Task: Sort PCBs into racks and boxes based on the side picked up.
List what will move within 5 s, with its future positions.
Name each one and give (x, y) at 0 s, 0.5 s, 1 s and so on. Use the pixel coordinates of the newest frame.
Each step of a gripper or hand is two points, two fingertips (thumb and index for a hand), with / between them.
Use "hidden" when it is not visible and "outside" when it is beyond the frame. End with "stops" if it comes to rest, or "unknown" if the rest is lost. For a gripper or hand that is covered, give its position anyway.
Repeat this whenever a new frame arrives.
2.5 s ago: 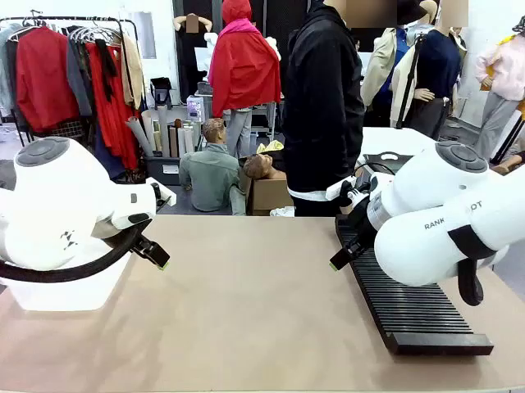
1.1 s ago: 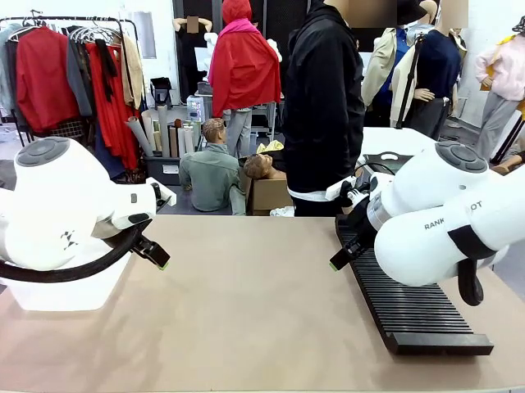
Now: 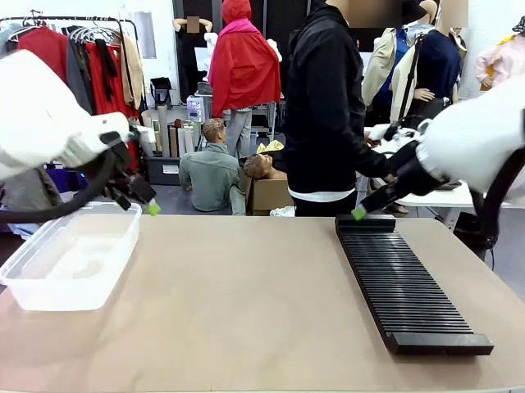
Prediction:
black tray: (404, 170) (409, 170) (392, 155) (353, 164) (313, 173) (274, 182) (270, 193) (271, 200) (276, 200) stops
green circuit board: hidden hidden (389, 159) (341, 167) (293, 175) (245, 183) (244, 194) (247, 195) (254, 190) (269, 180) (278, 182)
green circuit board: hidden hidden (387, 151) (354, 160) (321, 170) (288, 179) (287, 192) (289, 198) (293, 198) stops
hand on the left: (397, 177)/(395, 183) (406, 175)/(405, 183) (394, 164)/(389, 170) (346, 167)/(332, 174) (299, 170)/(276, 178) (252, 173)/(220, 182) (258, 187)/(221, 192) (256, 191)/(227, 194) (254, 186)/(237, 188) (269, 172)/(256, 176) (278, 175)/(264, 176)
hand on the right: (374, 142)/(379, 145) (382, 147)/(388, 149) (381, 140)/(389, 137) (363, 150)/(371, 150) (345, 160)/(353, 163) (326, 170)/(335, 176) (326, 185)/(334, 191) (328, 192)/(335, 197) stops
robot's left gripper: (157, 213)/(130, 208) (121, 178)/(102, 183) (93, 173)/(82, 181) (95, 169)/(85, 178) stops
robot's right gripper: (378, 207)/(355, 216) (409, 188)/(393, 186) (444, 176)/(434, 167) (457, 176)/(449, 165) stops

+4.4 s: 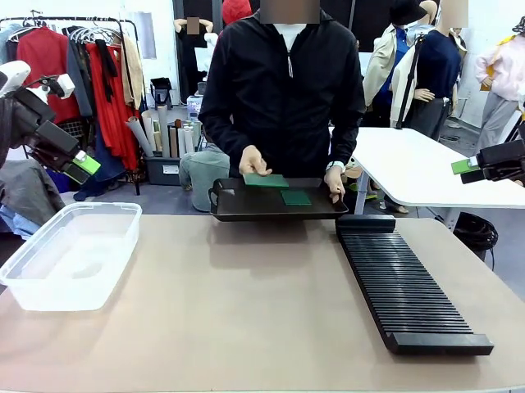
black tray: (279, 199) (277, 197) (272, 202) (269, 203) (268, 204) (271, 203) stops
green circuit board: (266, 180) (280, 179) (269, 196) (267, 195) (266, 195) (271, 197) (275, 196) (280, 197) (284, 198) (287, 201) (291, 204)
hand on the left: (267, 173)/(253, 176) (280, 171)/(267, 174) (269, 188)/(256, 186) (266, 188)/(253, 185) (265, 188)/(252, 185) (270, 190)/(257, 187) (274, 189)/(261, 187) (279, 190)/(265, 188) (282, 190)/(269, 189) (286, 193)/(272, 191) (290, 196)/(276, 193)
hand on the right: (336, 192)/(342, 198) (334, 191)/(340, 197) (327, 192)/(334, 197) (324, 191)/(331, 197) (323, 191)/(331, 197) (327, 194)/(335, 199) stops
robot's right gripper: (459, 180)/(451, 169) (459, 180)/(451, 169) (459, 180)/(451, 169) (454, 182)/(448, 170) (425, 192)/(430, 178) (402, 202)/(407, 185) (381, 203)/(386, 183) (360, 208)/(366, 187) (339, 207)/(345, 185) (321, 212)/(326, 189) (314, 215)/(319, 191)

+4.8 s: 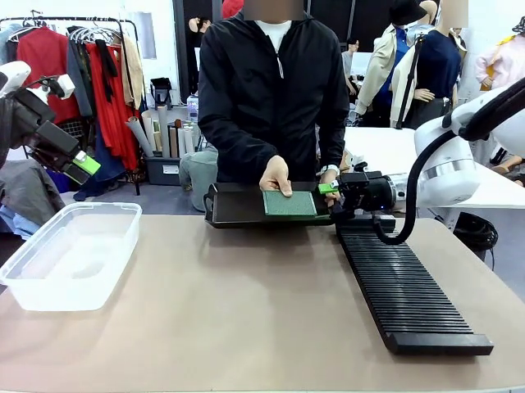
green circuit board: (290, 203) (294, 205) (295, 206) (296, 206) (297, 204) (297, 204) (297, 204) (297, 204) (297, 204) (297, 204) (303, 203)
hand on the left: (289, 195)/(275, 192) (293, 197)/(278, 194) (294, 198)/(280, 195) (295, 198)/(280, 195) (295, 196)/(281, 194) (295, 196)/(281, 193) (295, 196)/(281, 193) (295, 194)/(281, 193) (249, 193)/(242, 198) (209, 200)/(205, 207) (204, 200)/(200, 207)
robot's right gripper: (315, 213)/(320, 190) (312, 213)/(317, 190) (308, 209)/(313, 187) (305, 206)/(308, 192) (305, 201)/(305, 198) stops

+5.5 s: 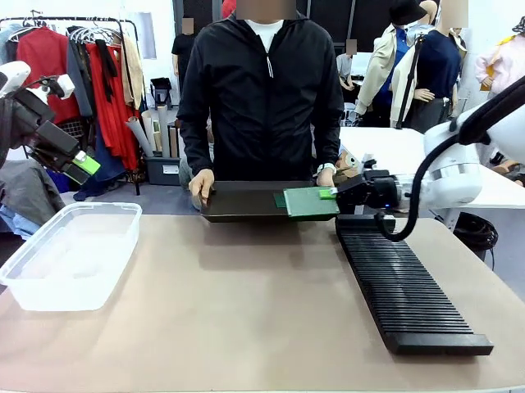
green circuit board: (311, 201) (359, 199) (398, 218) (410, 234) (409, 247) (404, 260) (405, 261) (407, 260) (409, 262) (409, 266) (408, 269)
robot's right gripper: (318, 196)/(318, 196) (370, 193)/(370, 193) (412, 211)/(413, 211) (422, 228)/(422, 228) (418, 239)/(418, 239) (414, 253)/(415, 253) (415, 253)/(415, 254) (415, 253)/(415, 254) (421, 254)/(421, 254) (419, 261)/(420, 261) (418, 263)/(419, 264)

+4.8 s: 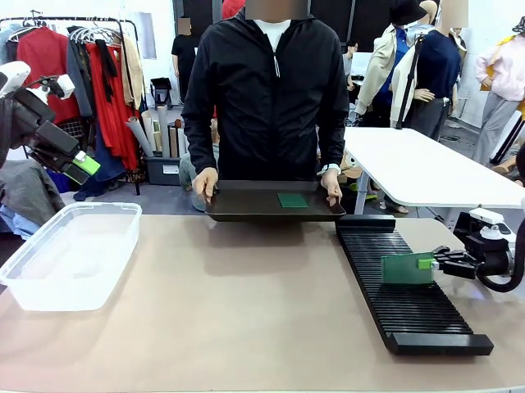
hand on the right: (332, 195)/(339, 201) (332, 195)/(339, 201) (332, 195)/(339, 201) (332, 195)/(339, 201) (333, 195)/(339, 201) (334, 194)/(340, 201) (312, 182)/(333, 188) (282, 187)/(315, 197) (292, 191)/(316, 197) (292, 186)/(309, 191) (288, 185)/(301, 189)
robot's right gripper: (418, 263)/(419, 263) (419, 264)/(419, 264) (420, 266)/(421, 266) (420, 268)/(421, 269) (416, 270)/(424, 279) (422, 259)/(438, 277) (427, 248)/(444, 267) (427, 241)/(444, 260) stops

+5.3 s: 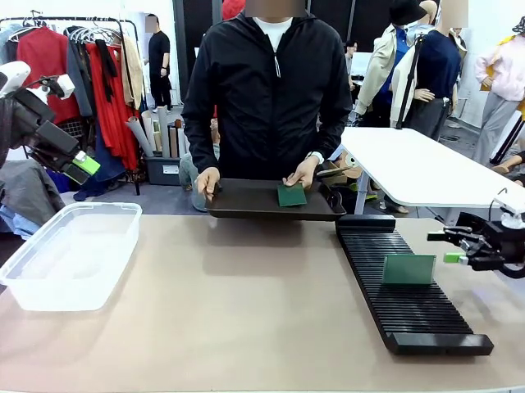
green circuit board: (291, 195) (288, 187) (285, 181) (280, 170) (273, 164) (265, 174) (259, 184) (258, 185) (259, 187) (262, 190) (264, 192)
hand on the right: (286, 183)/(296, 188) (283, 177)/(293, 181) (279, 171)/(290, 176) (274, 161)/(285, 167) (266, 154)/(279, 160) (258, 162)/(272, 167) (254, 171)/(268, 176) (253, 172)/(267, 177) (253, 173)/(267, 178) (256, 176)/(270, 181) (259, 177)/(272, 182)
robot's left gripper: (95, 170)/(85, 179) (95, 170)/(85, 179) (95, 170)/(85, 179) (95, 170)/(85, 179) (95, 170)/(85, 179) (95, 170)/(85, 179) (108, 168)/(98, 180) (124, 160)/(123, 177) (149, 170)/(148, 187) (179, 174)/(178, 193) (208, 185)/(205, 204)
robot's right gripper: (428, 236)/(444, 255) (434, 200)/(446, 205) (421, 192)/(431, 179) (417, 209)/(427, 188) (417, 210)/(428, 189) (417, 211)/(428, 189) (417, 200)/(428, 178) (412, 196)/(417, 174) stops

